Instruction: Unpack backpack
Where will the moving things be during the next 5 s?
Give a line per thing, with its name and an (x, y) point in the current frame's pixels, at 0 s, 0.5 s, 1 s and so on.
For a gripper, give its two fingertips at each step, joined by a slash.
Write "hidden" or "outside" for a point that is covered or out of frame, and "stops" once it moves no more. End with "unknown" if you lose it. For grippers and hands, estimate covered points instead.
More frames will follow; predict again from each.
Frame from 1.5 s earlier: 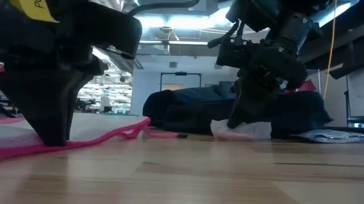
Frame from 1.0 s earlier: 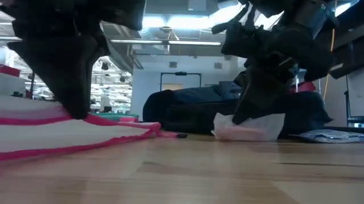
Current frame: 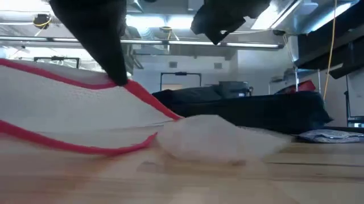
white mesh pouch with pink zipper: (63, 109) (63, 107) (63, 106) (63, 106) (63, 104) (72, 102) (74, 102) (74, 103) (74, 103) (74, 102) (77, 103)
pink cable in translucent bag: (219, 140) (219, 143) (219, 146) (214, 144) (180, 109) (165, 106) (158, 116) (151, 126) (143, 134) (122, 135) (90, 136)
left gripper: (121, 86)/(125, 83) (125, 82)/(130, 80) (130, 78)/(134, 76) (128, 79)/(133, 76) (131, 73)/(136, 71) (142, 73)/(147, 70) (143, 73)/(147, 71) (140, 74)/(144, 71) (137, 74)/(142, 71) (141, 72)/(146, 70) (144, 71)/(150, 68)
right gripper: (216, 45)/(195, 32) (206, 96)/(185, 78) (195, 148)/(175, 124) (190, 157)/(178, 134) (154, 112)/(154, 102) (137, 104)/(140, 98) (155, 117)/(154, 108) (179, 131)/(173, 121) (197, 143)/(188, 132) (166, 151)/(163, 141) (123, 135)/(118, 128)

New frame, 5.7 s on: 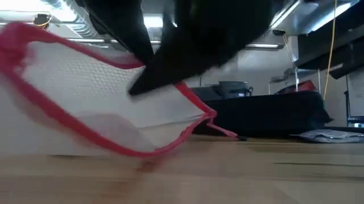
white mesh pouch with pink zipper: (80, 100) (85, 105) (91, 111) (97, 116) (98, 116) (106, 115) (109, 115) (109, 115) (109, 115) (109, 115) (106, 117)
pink cable in translucent bag: (105, 134) (111, 135) (117, 135) (122, 136) (123, 136) (135, 136) (139, 136) (143, 136) (145, 137) (145, 137) (141, 137)
purple and white packet: (333, 136) (333, 136) (334, 136) (334, 135) (324, 135) (309, 138) (306, 139) (307, 139) (312, 139) (297, 111) (259, 80)
left gripper: (148, 66)/(153, 63) (155, 71)/(159, 69) (161, 77)/(166, 74) (167, 83)/(172, 80) (168, 82)/(173, 79) (175, 81)/(180, 78) (178, 80)/(182, 78) (179, 79)/(183, 77) (179, 79)/(184, 76) (179, 79)/(184, 76) (176, 81)/(181, 78)
right gripper: (132, 96)/(129, 91) (193, 112)/(189, 107) (255, 128)/(250, 123) (316, 144)/(311, 138) (298, 134)/(290, 129) (274, 56)/(261, 34) (298, 105)/(285, 93) (304, 136)/(289, 124) (311, 145)/(292, 131) (298, 113)/(282, 100) (254, 79)/(247, 67)

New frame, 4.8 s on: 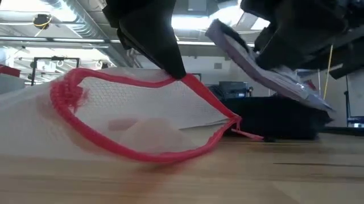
white mesh pouch with pink zipper: (109, 115) (102, 120) (97, 122) (101, 116) (107, 115) (111, 115) (113, 114) (118, 113) (123, 111) stops
pink cable in translucent bag: (145, 137) (136, 137) (129, 137) (132, 137) (140, 138) (143, 138) (144, 138) (149, 137) (151, 136) (147, 136) (132, 135)
purple and white packet: (266, 69) (248, 96) (231, 120) (220, 131) (223, 137) (225, 137) (224, 137) (234, 137) (235, 137) (217, 137) (169, 136)
left gripper: (179, 79)/(184, 76) (172, 84)/(177, 81) (167, 87)/(172, 84) (171, 80)/(176, 77) (175, 78)/(180, 75) (177, 78)/(181, 75) (178, 76)/(183, 73) (184, 72)/(188, 69) (190, 68)/(195, 66) stops
right gripper: (263, 68)/(254, 54) (240, 97)/(236, 85) (219, 118)/(218, 109) (207, 112)/(200, 106) (233, 97)/(218, 92) (278, 124)/(259, 113) (277, 142)/(262, 127) (292, 138)/(277, 127) (297, 138)/(284, 128) (277, 150)/(267, 139) (212, 143)/(203, 135)

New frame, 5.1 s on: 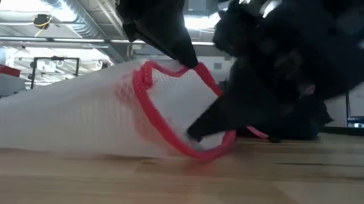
white mesh pouch with pink zipper: (123, 111) (117, 108) (118, 109) (125, 97) (134, 57) (125, 43) (116, 37) (107, 44) (62, 66) (40, 83) (26, 97)
pink cable in translucent bag: (128, 135) (111, 131) (108, 133) (117, 125) (156, 76) (128, 61) (105, 55) (89, 62) (24, 101) hidden hidden
purple and white packet: (158, 136) (134, 134) (128, 135) (139, 129) (182, 82) (156, 67) (136, 60) (123, 63) (42, 105) hidden hidden
left gripper: (192, 68)/(196, 65) (189, 65)/(193, 62) (189, 67)/(193, 64) (190, 47)/(195, 44) outside outside outside outside (90, 5)/(93, 2) (63, 24)/(67, 22) (29, 49)/(34, 47)
right gripper: (196, 141)/(188, 134) (166, 122)/(159, 116) (187, 92)/(182, 86) (272, 41)/(266, 37) (279, 29)/(275, 23) (246, 78)/(242, 72) (226, 108)/(222, 102) outside outside outside (152, 80)/(149, 76)

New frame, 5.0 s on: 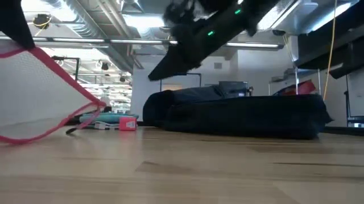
white mesh pouch with pink zipper: (26, 97) (28, 96) (30, 95) (30, 95) (31, 94) (31, 94) (35, 95) (44, 94) (49, 93) stops
pink USB charger: (128, 124) (128, 124) (127, 124) (122, 124) (123, 122) (129, 114) (129, 106) (100, 91) (85, 110) (81, 128) (74, 129)
left gripper: (29, 49)/(34, 47) (36, 49)/(41, 47) (42, 49)/(47, 46) (44, 48)/(49, 46) (46, 47)/(50, 45) (46, 47)/(50, 45) (51, 47)/(56, 44) (63, 45)/(68, 43) (69, 44)/(73, 42) stops
right gripper: (152, 80)/(149, 76) (137, 108)/(141, 103) (124, 130)/(134, 124) (121, 128)/(129, 123) (121, 129)/(130, 124) (128, 121)/(136, 116) (131, 115)/(136, 109) (99, 102)/(105, 96) (83, 103)/(98, 98) (87, 103)/(97, 98) (92, 95)/(88, 88)

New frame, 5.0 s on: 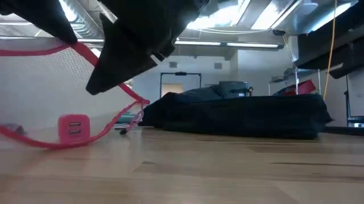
white mesh pouch with pink zipper: (51, 95) (52, 94) (52, 92) (52, 93) (52, 94) (49, 95) (43, 97) (43, 97) (42, 97) (36, 100) (30, 107)
pink USB charger: (74, 129) (56, 130) (40, 133) (37, 131) (38, 128) (34, 126) (26, 126) (26, 126) (24, 126) (14, 125) (6, 124)
left gripper: (72, 45)/(76, 42) (57, 38)/(62, 36) (49, 33)/(54, 31) (51, 34)/(56, 32) (55, 36)/(60, 34) (55, 41)/(60, 39) (53, 49)/(57, 46) (54, 47)/(58, 44) (52, 45)/(56, 42) (41, 53)/(46, 51) (31, 68)/(36, 66)
right gripper: (92, 95)/(88, 88) (26, 83)/(17, 74) (3, 93)/(1, 84) (42, 91)/(26, 82) (95, 84)/(59, 76) (114, 76)/(84, 69) (110, 66)/(106, 62) (109, 66)/(105, 62) (104, 69)/(100, 66) (109, 96)/(103, 92) (115, 126)/(110, 121)

